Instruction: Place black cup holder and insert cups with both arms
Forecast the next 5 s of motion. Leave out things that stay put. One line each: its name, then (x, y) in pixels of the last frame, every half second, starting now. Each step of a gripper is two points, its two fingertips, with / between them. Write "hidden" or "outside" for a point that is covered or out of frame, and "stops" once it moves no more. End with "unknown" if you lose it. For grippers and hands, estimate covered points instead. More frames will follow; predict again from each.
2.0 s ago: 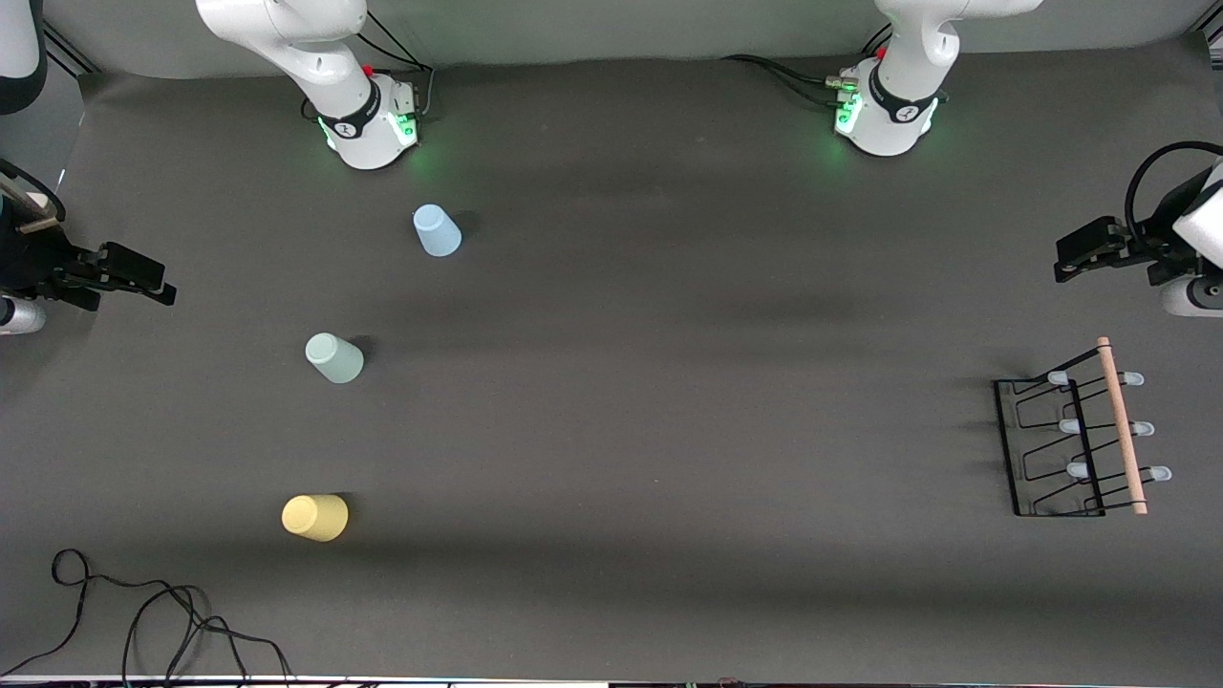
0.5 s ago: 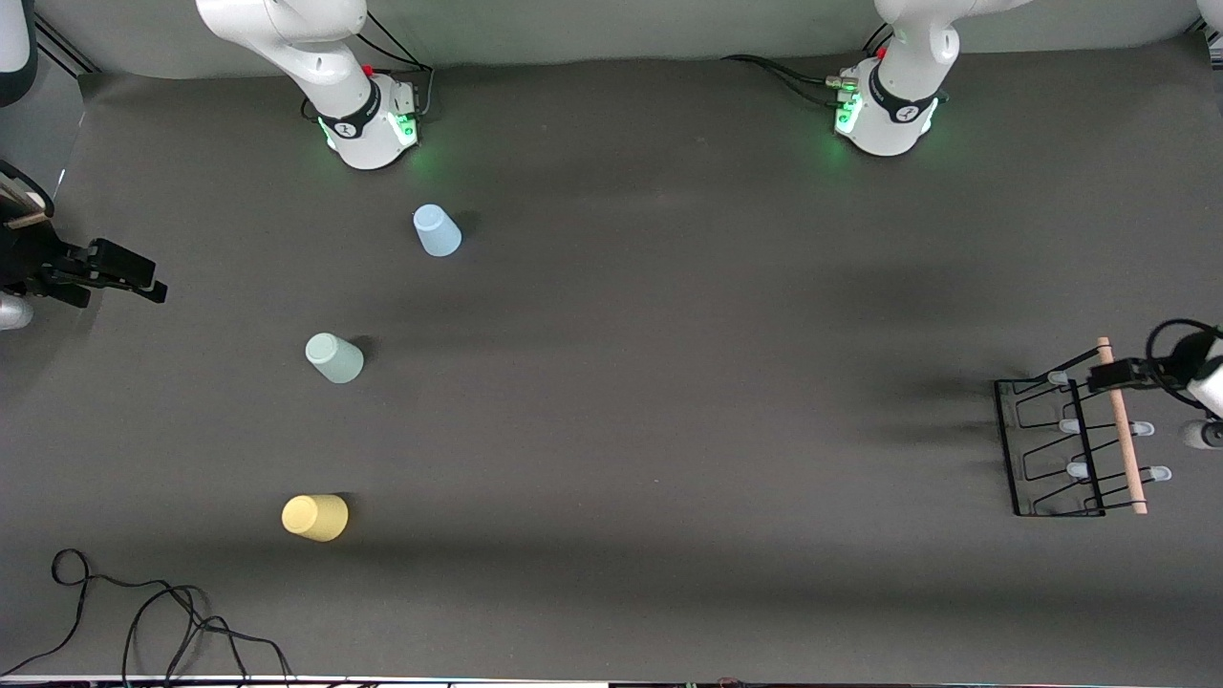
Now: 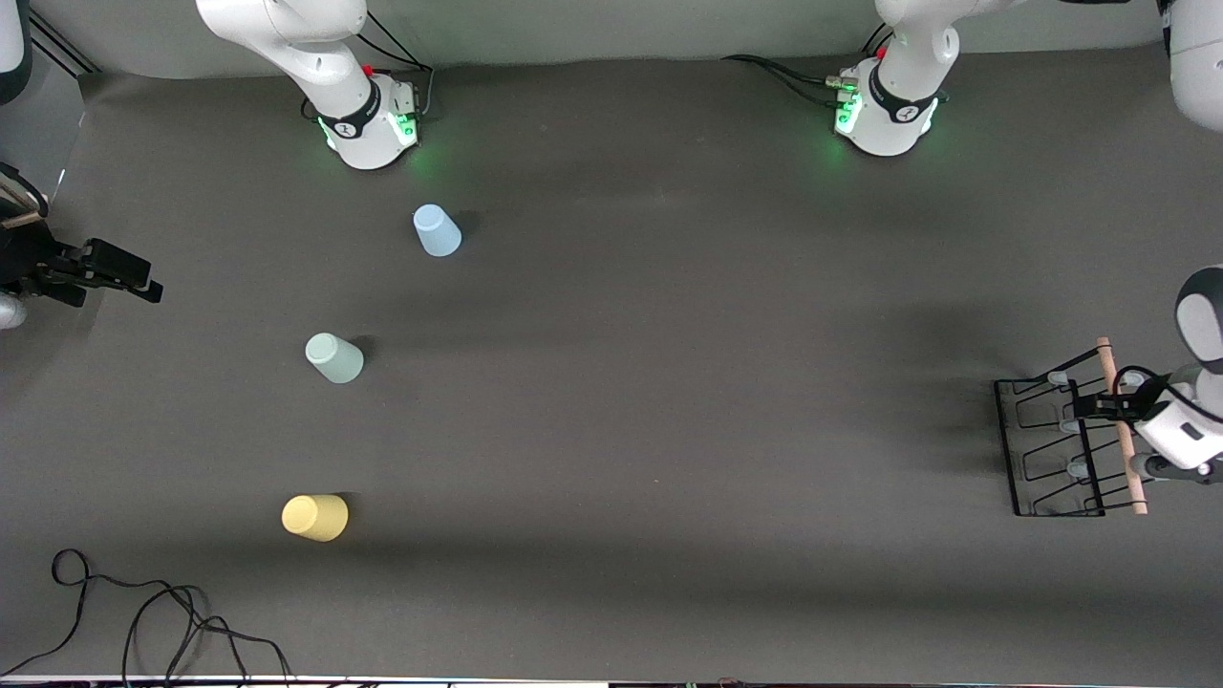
black wire cup holder with wooden handle: (1080, 432) (1043, 426) (1007, 421) (950, 413) (831, 397) (712, 381) (641, 365) (614, 349) (597, 343) stops
robot's left gripper: (1079, 412)/(1132, 414) (1111, 418)/(1117, 418) (1098, 409)/(1105, 409) (959, 395)/(965, 395) (791, 368)/(797, 368) (675, 342)/(681, 342) (627, 339)/(633, 339) (600, 330)/(606, 330) (590, 324)/(596, 324) (563, 325)/(606, 325) (627, 342)/(687, 336)
robot's right gripper: (87, 300)/(157, 296) (86, 300)/(157, 296) (86, 300)/(156, 296) (86, 299)/(156, 296) (85, 299)/(156, 296) (85, 299)/(156, 296) (87, 299)/(158, 295) (133, 279)/(205, 269) (174, 274)/(239, 266) (254, 330)/(309, 323) (293, 350)/(342, 344)

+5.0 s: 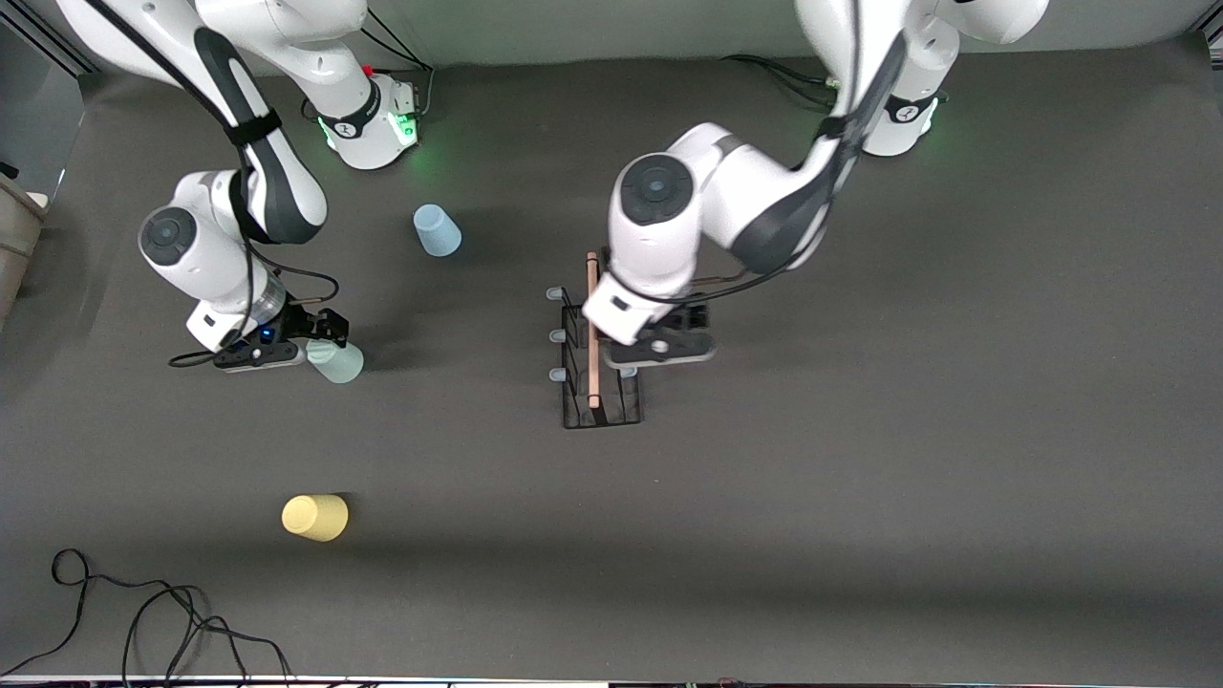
pale green cup: (334, 357) (334, 357) (275, 337) (357, 300) (443, 263) (524, 274) (544, 286) (557, 303) stops
robot's left gripper: (624, 342)/(684, 335) (748, 360)/(814, 354) (885, 378)/(955, 373) (963, 317)/(1037, 317) (1020, 266)/(1101, 266) (1047, 282)/(1127, 279) (1045, 296)/(1123, 292) (1045, 291)/(1125, 292) (1040, 292)/(1120, 294) stops
robot's right gripper: (293, 350)/(342, 344) (307, 350)/(342, 345) (246, 325)/(283, 319) (217, 267)/(262, 269) (418, 233)/(453, 256) (519, 241)/(547, 270) (533, 261)/(558, 288) (549, 275)/(572, 299) (532, 272)/(568, 311) (394, 283)/(449, 317) (200, 399)/(265, 408)

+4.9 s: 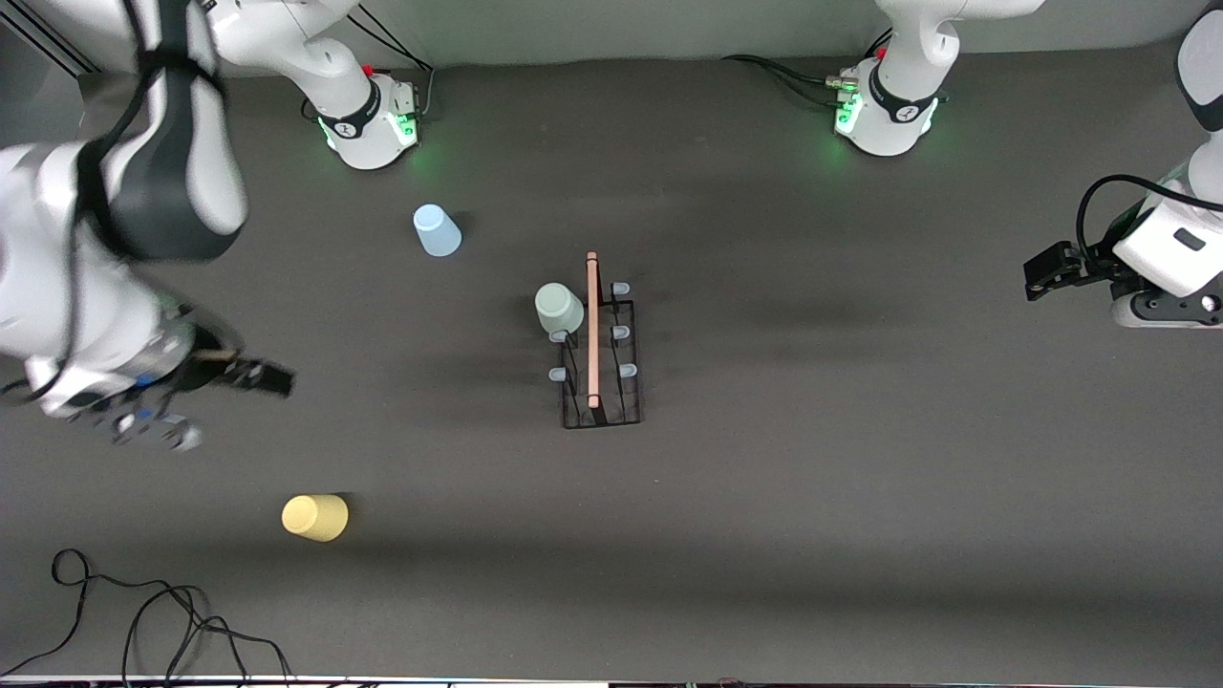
yellow cup: (315, 516) (315, 516) (315, 516) (315, 516) (283, 496) (237, 387) (357, 316) (484, 318) (540, 346) (553, 375) (564, 386)
robot's right gripper: (221, 379)/(285, 391) (205, 472)/(268, 471) (266, 517)/(321, 506) (276, 520)/(325, 510) (267, 511)/(305, 503) (181, 392)/(227, 387) (316, 295)/(360, 314) (481, 286)/(515, 313) (516, 322)/(546, 349) (532, 356)/(561, 381) (544, 366)/(572, 393)

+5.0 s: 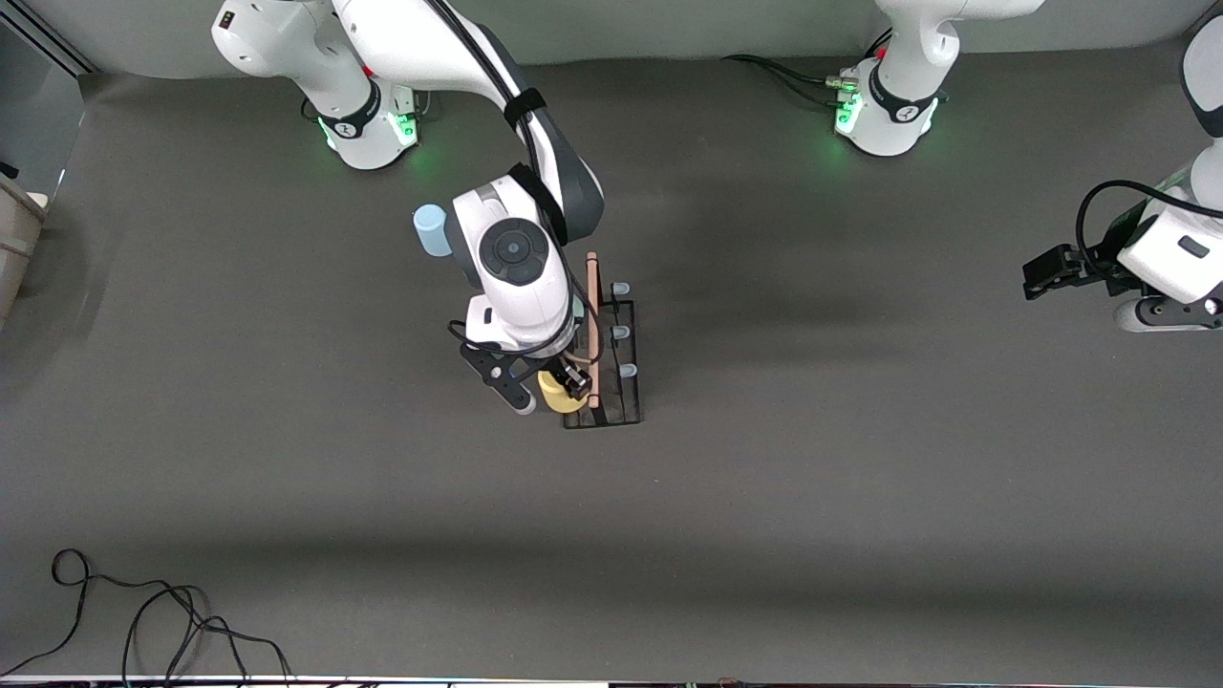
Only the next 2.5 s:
robot's right gripper: (544, 366)/(572, 393) (524, 339)/(565, 379) (444, 258)/(499, 295) (256, 259)/(323, 277) (125, 274)/(196, 277) (69, 283)/(145, 280)

